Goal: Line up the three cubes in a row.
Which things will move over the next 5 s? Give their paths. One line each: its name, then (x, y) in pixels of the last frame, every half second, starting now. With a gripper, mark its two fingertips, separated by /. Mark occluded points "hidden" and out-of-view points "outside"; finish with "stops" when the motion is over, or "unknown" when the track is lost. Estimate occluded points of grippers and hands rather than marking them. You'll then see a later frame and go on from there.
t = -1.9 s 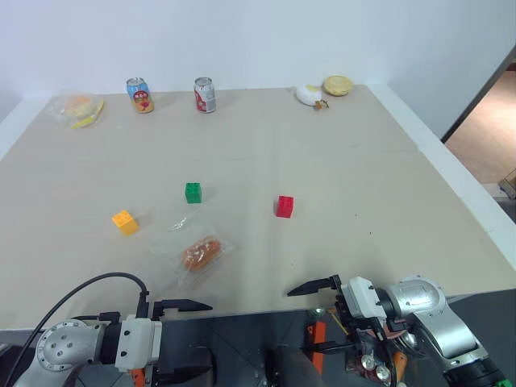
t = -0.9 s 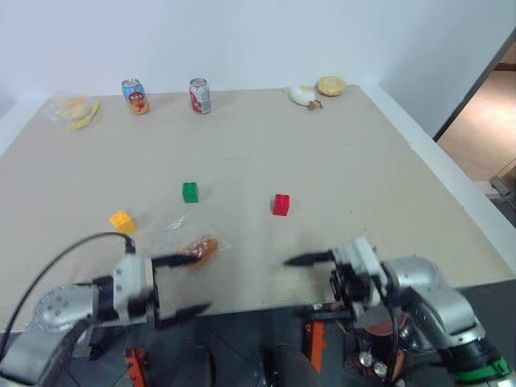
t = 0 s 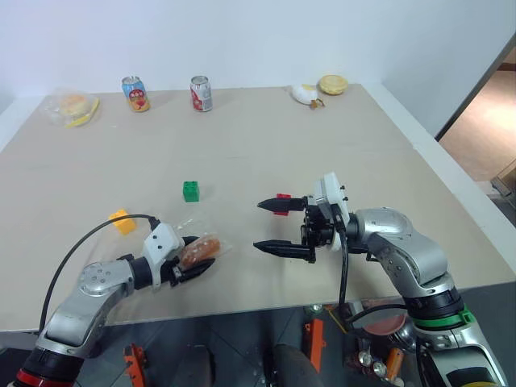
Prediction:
bread in clear plastic bag: (199, 248) (187, 216) (14, 176) hidden hidden (2, 242) (2, 245) stops
red cube: (281, 205) (281, 205) hidden hidden (278, 202) (274, 201) (270, 199) (264, 201) (265, 226) (267, 246) (267, 246)
green cube: (190, 192) (190, 192) (185, 191) (186, 191) (187, 190) (182, 191) (179, 192) stops
yellow cube: (123, 222) (120, 222) (116, 223) (117, 222) (119, 220) (113, 223) (110, 224) (107, 225) (107, 225) (107, 225) hidden
left gripper: (200, 238)/(215, 260) (185, 218)/(201, 223) (12, 182)/(23, 179) (27, 166)/(54, 166) (42, 149)/(85, 153) (118, 157)/(155, 173) (163, 188)/(190, 214) (200, 231)/(216, 265) (201, 231)/(215, 269) (202, 231)/(214, 273) (162, 186)/(182, 215)
right gripper: (257, 205)/(253, 244) (256, 183)/(249, 223) (227, 168)/(218, 213) (239, 166)/(231, 206) (250, 164)/(243, 199) (268, 164)/(261, 193) (268, 178)/(262, 200) (264, 190)/(260, 209) (262, 215)/(263, 239) (258, 233)/(266, 268) (246, 182)/(250, 220)

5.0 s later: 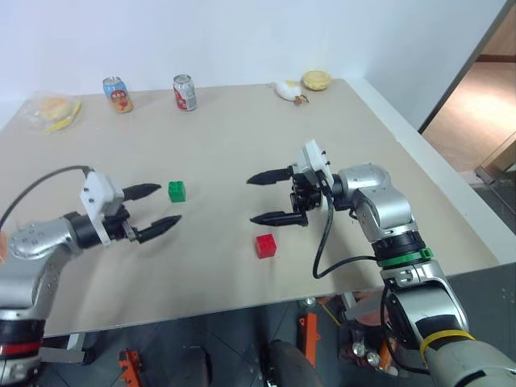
green cube: (177, 192) (177, 192) (184, 189) (184, 189) (179, 190) (178, 190) (178, 190) (182, 189) (201, 196) (231, 247) (228, 249)
left gripper: (162, 186)/(182, 215) (156, 177)/(187, 189) (157, 183)/(191, 187) (152, 184)/(188, 187) (142, 189)/(179, 189) (135, 173)/(178, 172) (152, 182)/(190, 182) (172, 186)/(192, 187) (192, 192)/(211, 198) (228, 237)/(236, 256) (227, 239)/(235, 257)
right gripper: (246, 182)/(250, 220) (244, 157)/(239, 195) (249, 154)/(243, 189) (250, 154)/(244, 189) (251, 155)/(244, 189) (250, 152)/(243, 187) (252, 151)/(244, 185) (255, 152)/(248, 186) (265, 167)/(262, 205) (277, 189)/(281, 230) (280, 189)/(281, 230)

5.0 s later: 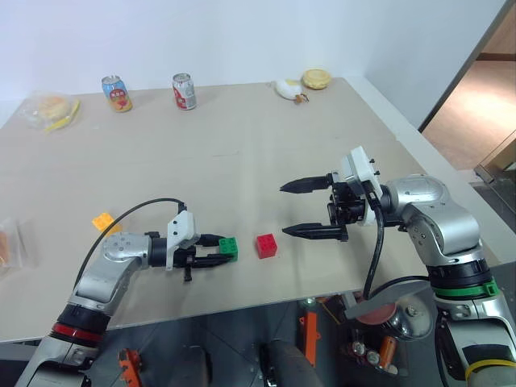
yellow cube: (107, 225) (107, 225) hidden (107, 225) (107, 225) (109, 226) (119, 228) (127, 229) (170, 249) (183, 254) (182, 254)
left gripper: (227, 239)/(235, 257) (222, 239)/(229, 259) (166, 199)/(190, 220) (102, 197)/(137, 210) (87, 211)/(123, 220) (103, 218)/(133, 227) (114, 224)/(138, 230) (123, 229)/(141, 233) (166, 246)/(181, 260) (181, 249)/(191, 267) (184, 244)/(191, 277)
right gripper: (280, 189)/(281, 230) (279, 189)/(281, 230) (269, 179)/(273, 220) (253, 171)/(258, 214) (243, 168)/(248, 210) (242, 167)/(245, 209) (243, 166)/(246, 208) (244, 166)/(246, 208) (263, 198)/(270, 240) (268, 207)/(274, 249) (268, 206)/(273, 249)

